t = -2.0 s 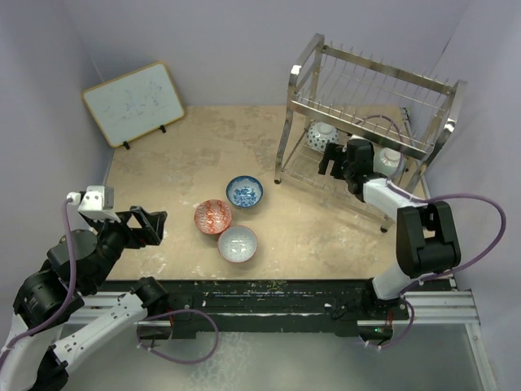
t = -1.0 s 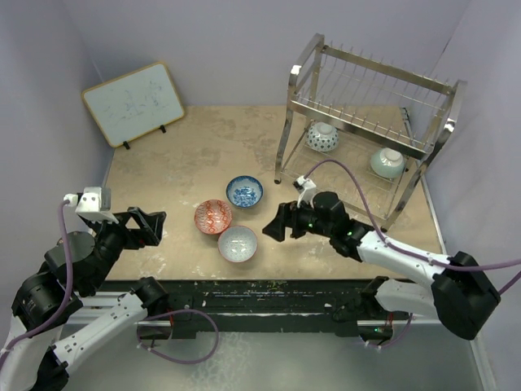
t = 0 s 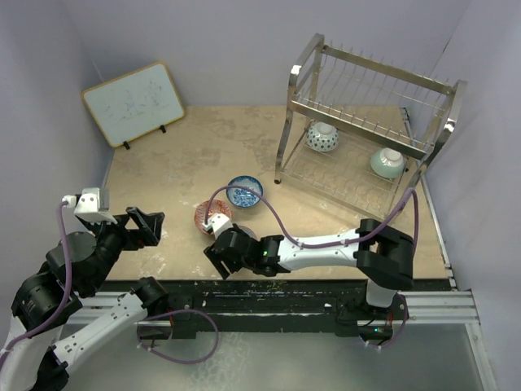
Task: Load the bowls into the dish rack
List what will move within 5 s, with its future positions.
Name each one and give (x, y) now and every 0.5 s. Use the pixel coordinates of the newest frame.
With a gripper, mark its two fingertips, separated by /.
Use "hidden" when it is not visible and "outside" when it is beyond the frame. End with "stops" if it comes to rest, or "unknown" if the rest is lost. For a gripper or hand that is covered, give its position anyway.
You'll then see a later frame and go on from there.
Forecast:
grey patterned bowl: (238, 244) (240, 242) hidden (269, 210) (279, 192) (298, 172) (305, 161) (309, 155) (311, 151) (318, 152) (323, 156)
robot's left gripper: (130, 212)/(162, 211) (129, 212)/(161, 211) (129, 212)/(161, 211) (128, 211)/(160, 210) (124, 208)/(157, 206) (124, 206)/(157, 205) (122, 205)/(155, 204) (122, 206)/(155, 205) (118, 208)/(150, 207) (119, 207)/(152, 207) (123, 207)/(156, 207)
robot's right gripper: (218, 264)/(233, 250) (229, 257)/(231, 254) (236, 249)/(237, 249) (259, 211)/(260, 211) (275, 188)/(275, 188) (302, 164)/(302, 164) (313, 147)/(313, 147) (315, 143)/(315, 143) (316, 142)/(316, 142) (327, 143)/(327, 144) (335, 148)/(334, 150)

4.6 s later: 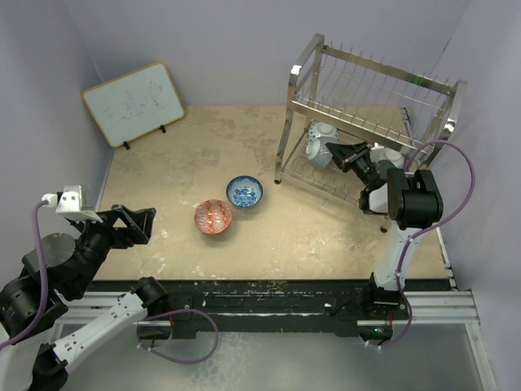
grey patterned bowl: (320, 152) (324, 157) (328, 161) (331, 165) (332, 165) (332, 165) (335, 163) (338, 162) (342, 160) (344, 158) hidden
robot's left gripper: (120, 207)/(153, 206) (125, 207)/(157, 207) (127, 207)/(159, 207) (129, 207)/(161, 207) (131, 206)/(163, 206) (134, 206)/(166, 206) (132, 208)/(164, 208) (131, 209)/(163, 208) stops
robot's right gripper: (328, 144)/(328, 146) (337, 148)/(337, 151) (341, 153)/(343, 161) (343, 154)/(353, 171) (343, 148)/(358, 163) (316, 155)/(332, 163) (313, 156)/(329, 163) (324, 140)/(344, 148) (325, 144)/(347, 150) (317, 149)/(338, 153) (321, 146)/(343, 151)

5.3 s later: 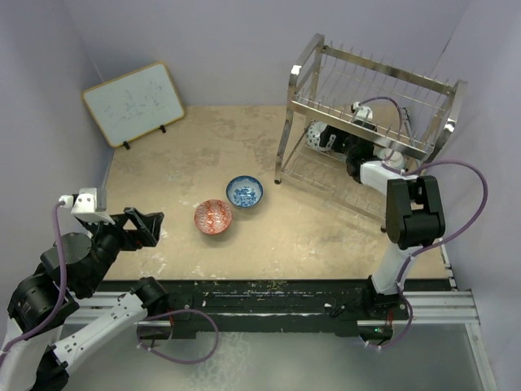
robot's left gripper: (129, 211)/(161, 211) (130, 211)/(162, 210) (130, 211)/(162, 210) (131, 211)/(163, 210) (132, 212)/(164, 211) (133, 212)/(165, 211) (132, 212)/(163, 210) (112, 211)/(144, 207) (109, 214)/(141, 210) stops
robot's right gripper: (322, 135)/(344, 139) (321, 145)/(342, 148) (331, 151)/(353, 159) (332, 147)/(355, 154) (307, 168)/(330, 172) (282, 193)/(304, 190) (244, 221)/(266, 209) (193, 231)/(211, 214) (205, 239)/(214, 229) (207, 237)/(212, 231) (199, 239)/(201, 237)

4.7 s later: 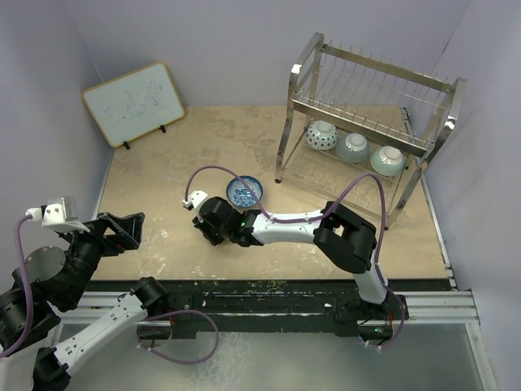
red bowl with blue zigzag outside: hidden hidden (214, 225) (215, 224) (218, 224) hidden (247, 208) (260, 201) (276, 190) (288, 175) (300, 158)
robot's right gripper: (206, 236)/(208, 233) (190, 231)/(192, 227) (201, 245)/(213, 231) (199, 248)/(209, 235) (207, 241)/(212, 235) (206, 242)/(206, 242) (216, 219)/(216, 219) (252, 206)/(252, 206) (273, 190)/(273, 190) (291, 167)/(291, 167) (305, 152)/(305, 152)

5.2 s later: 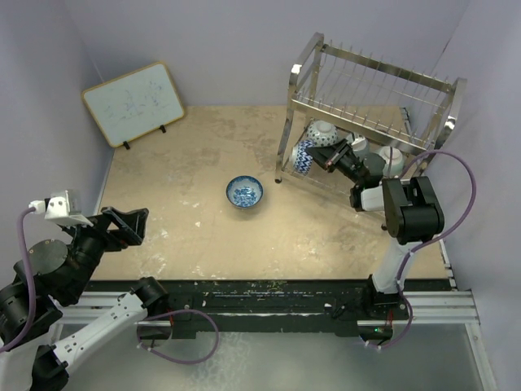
red bowl with blue zigzag outside: (302, 156) (304, 151) (306, 156) (310, 158) (314, 159) (316, 162) (319, 166) (319, 166) (318, 167) (320, 167) (332, 169)
robot's right gripper: (307, 149)/(307, 149) (309, 143)/(309, 143) (312, 148)/(312, 148) (320, 151)/(319, 151) (330, 152)/(331, 155) (333, 150)/(335, 157) (336, 148)/(340, 157) (332, 148)/(336, 155) (306, 151)/(312, 156) (299, 146)/(308, 152) (308, 151)/(320, 159)

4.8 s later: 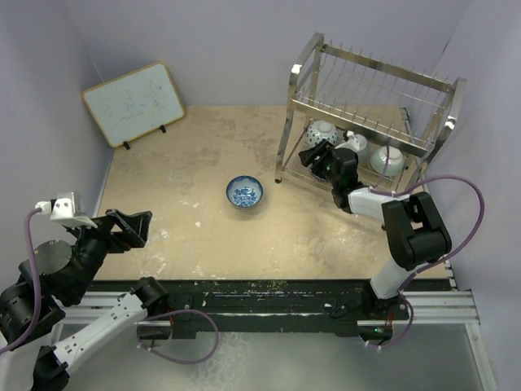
red bowl with blue zigzag outside: (324, 167) (349, 173) (373, 183) (378, 186) stops
blue floral bowl: (244, 191) (244, 191) (244, 191) (244, 191) (244, 191) hidden hidden hidden (251, 195) (270, 192) (289, 175)
robot's left gripper: (117, 212)/(149, 210) (115, 214)/(146, 212) (114, 216)/(145, 213) (113, 216)/(144, 213) (115, 214)/(146, 212) (112, 217)/(143, 214) (107, 220)/(138, 217) (107, 220)/(138, 217) (109, 219)/(140, 216) (110, 218)/(142, 215) (115, 215)/(146, 212)
robot's right gripper: (302, 153)/(314, 160) (325, 154)/(338, 165) (343, 168)/(357, 180) (336, 162)/(354, 172) (271, 190)/(290, 189) (225, 189)/(241, 180) (231, 207)/(244, 197) (239, 205)/(242, 202) (240, 205)/(240, 204) (265, 196)/(266, 196) (288, 169)/(288, 169)

